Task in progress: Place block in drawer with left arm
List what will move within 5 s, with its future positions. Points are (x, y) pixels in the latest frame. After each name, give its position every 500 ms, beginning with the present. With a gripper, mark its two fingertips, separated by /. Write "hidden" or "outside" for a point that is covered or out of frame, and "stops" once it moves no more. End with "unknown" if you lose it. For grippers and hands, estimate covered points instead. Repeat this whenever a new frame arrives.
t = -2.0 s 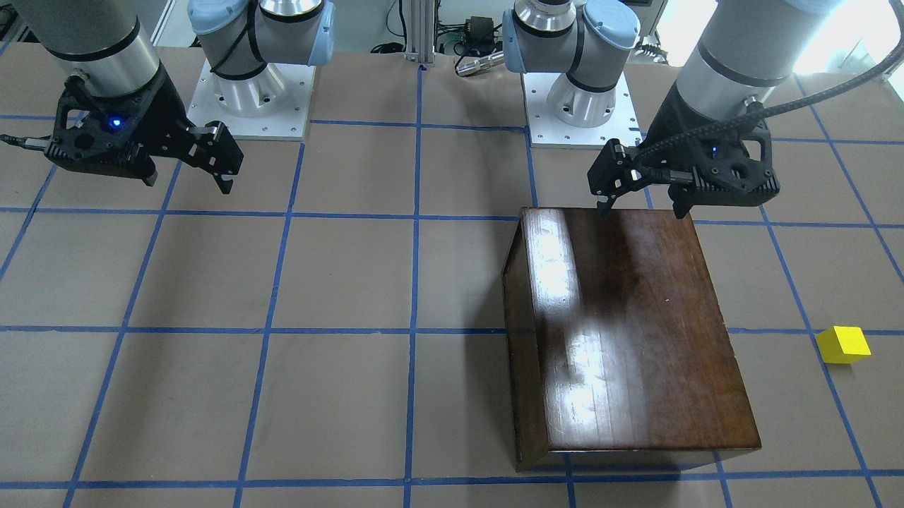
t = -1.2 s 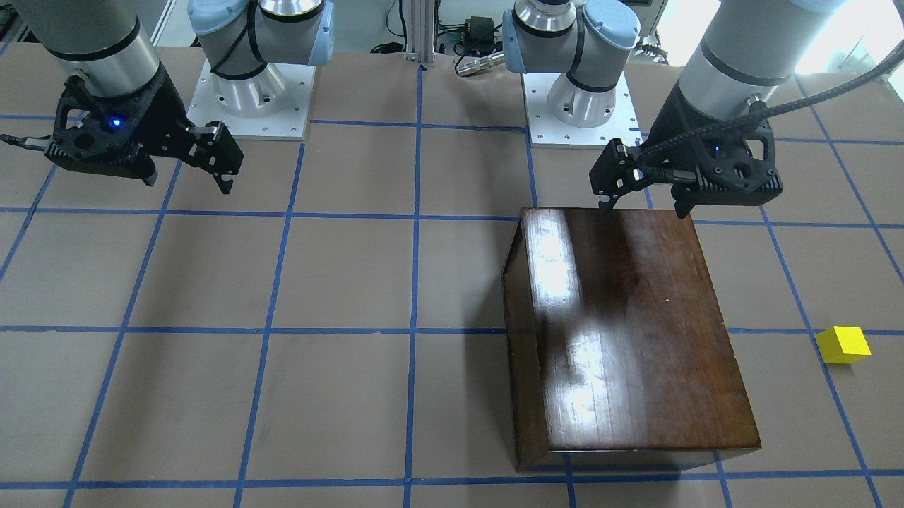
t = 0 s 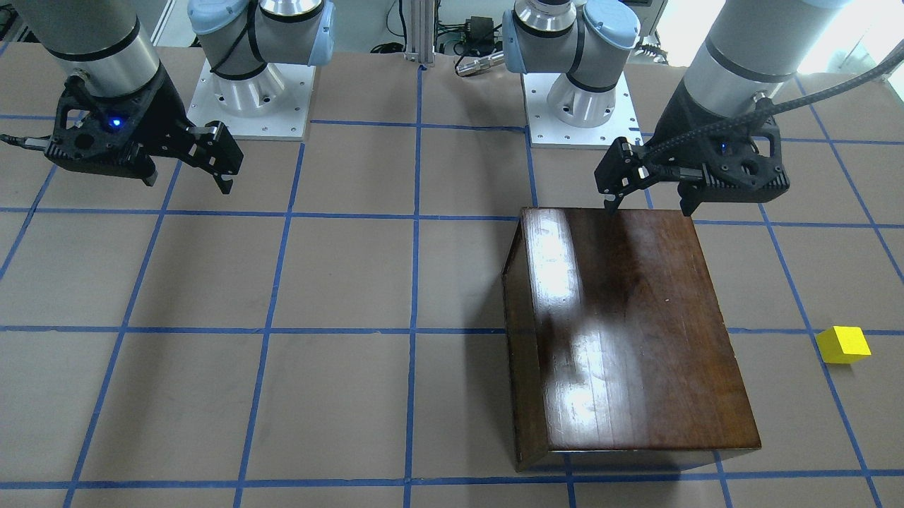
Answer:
robot's left gripper: (679, 211)/(609, 211) (716, 226)/(646, 227) (816, 259)/(748, 261) (862, 270)/(802, 272) (848, 302)/(799, 298) (810, 324)/(768, 313) (775, 329)/(741, 324) (754, 331)/(720, 326) (744, 337)/(711, 332) (738, 340)/(709, 336) (745, 343)/(716, 340)

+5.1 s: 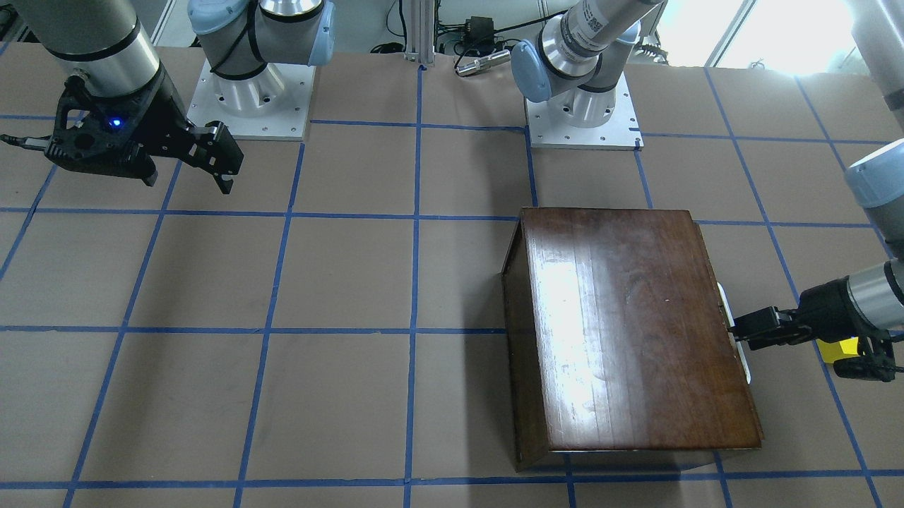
wooden drawer: (674, 333) (682, 333) (692, 333) (703, 333) (711, 333) (717, 333) (723, 333) (727, 333) (731, 333) (735, 333) (739, 333)
robot's left gripper: (746, 344)/(717, 340) (755, 344)/(726, 341) (765, 341)/(734, 338) (781, 338)/(746, 334) (794, 332)/(758, 329) (804, 332)/(765, 328) (808, 333)/(769, 329) (814, 332)/(774, 328) (817, 330)/(777, 326) (823, 332)/(782, 328) (828, 331)/(787, 327)

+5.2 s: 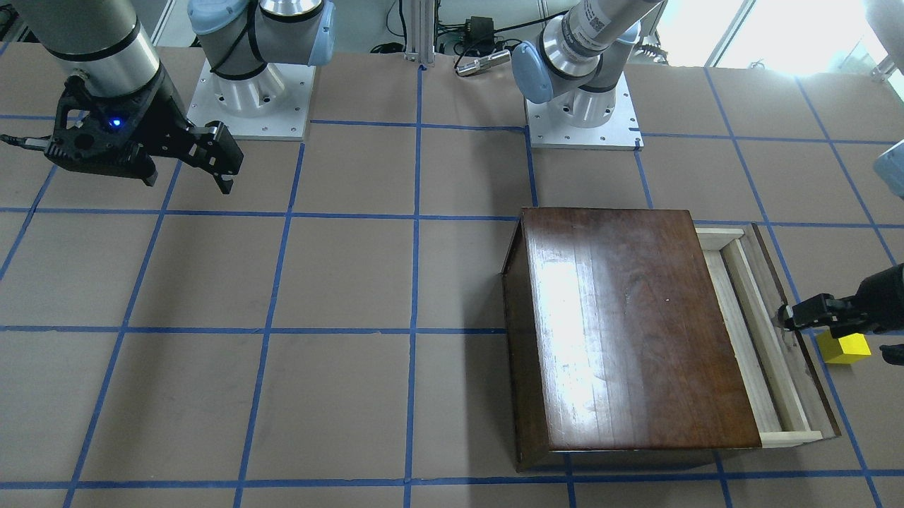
yellow block: (843, 344) (843, 344) (843, 344) (843, 344) (843, 344) (843, 344) (843, 344) (843, 344) (843, 344) (851, 340) (859, 328)
robot's left gripper: (830, 332)/(788, 327) (840, 331)/(798, 326) (848, 328)/(805, 324) (879, 321)/(834, 319) (886, 325)/(843, 325) (887, 336)/(845, 334) (881, 342)/(838, 338) (868, 345)/(827, 341) (861, 346)/(824, 342) (858, 345)/(832, 342) (876, 327)/(849, 324)

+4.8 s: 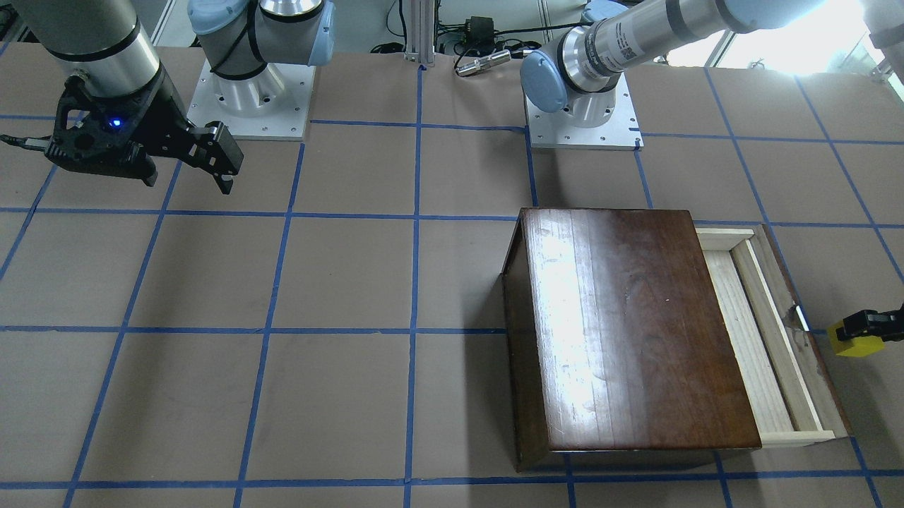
yellow block: (856, 337) (855, 316) (847, 293) (827, 284) (791, 297) (761, 313) (751, 326) stops
robot's left gripper: (866, 338)/(839, 336) (885, 310)/(857, 306) (873, 284)/(842, 282) (835, 280)/(803, 280) (791, 295)/(759, 296) (771, 312)/(741, 313) (759, 324)/(730, 325) (780, 320)/(728, 322) (796, 286)/(740, 286) (819, 233)/(756, 234) (823, 187)/(758, 188)

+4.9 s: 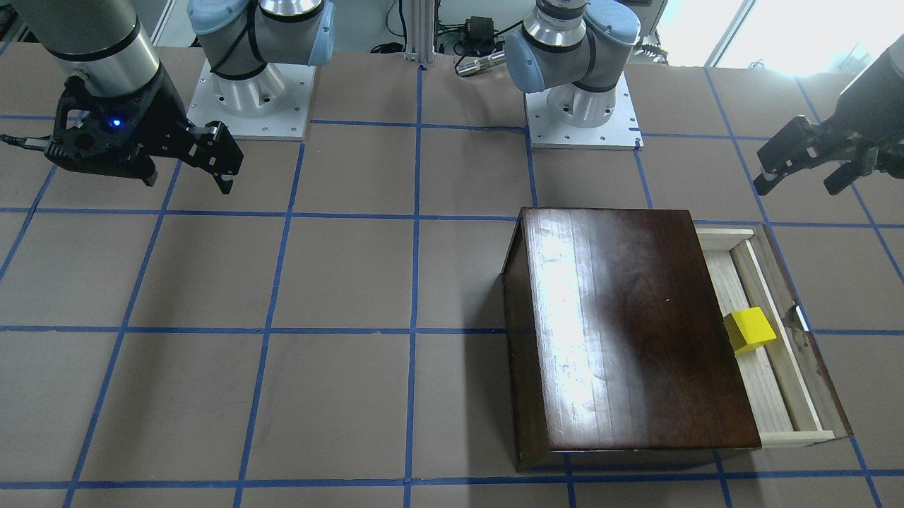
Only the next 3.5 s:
robot's left gripper: (825, 192)/(759, 193) (796, 183)/(730, 184) (717, 188)/(648, 188) (683, 195)/(614, 193) (668, 206)/(599, 204) stops

